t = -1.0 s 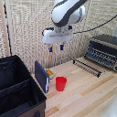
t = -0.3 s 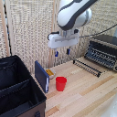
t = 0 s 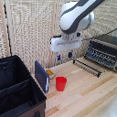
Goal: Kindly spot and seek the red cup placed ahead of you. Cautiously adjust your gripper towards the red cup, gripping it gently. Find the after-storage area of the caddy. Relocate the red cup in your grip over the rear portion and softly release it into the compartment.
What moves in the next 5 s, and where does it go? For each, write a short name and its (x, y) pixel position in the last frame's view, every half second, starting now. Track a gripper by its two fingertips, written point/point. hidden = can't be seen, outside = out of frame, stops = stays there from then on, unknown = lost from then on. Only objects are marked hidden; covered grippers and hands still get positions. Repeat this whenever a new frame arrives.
red cup: (61, 84) (61, 84) (61, 84) (61, 84) (60, 85) (60, 83) (59, 77) (58, 71) (51, 61) (44, 50) (34, 45)
gripper: (70, 56)/(60, 58) (73, 63)/(63, 66) (74, 73)/(64, 75) (74, 80)/(64, 83) (72, 83)/(63, 86) (70, 83)/(63, 85) (65, 81)/(64, 82) (64, 69)/(63, 69) (60, 56)/(60, 56) (52, 49)/(51, 49) (40, 45)/(40, 45)

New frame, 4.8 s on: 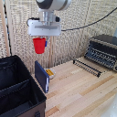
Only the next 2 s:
red cup: (39, 46) (27, 44) (14, 50) (12, 56) (11, 62)
gripper: (45, 46)/(44, 46) (33, 44)/(33, 44) (19, 49)/(19, 49) (13, 59)/(12, 59) (15, 62)/(15, 62)

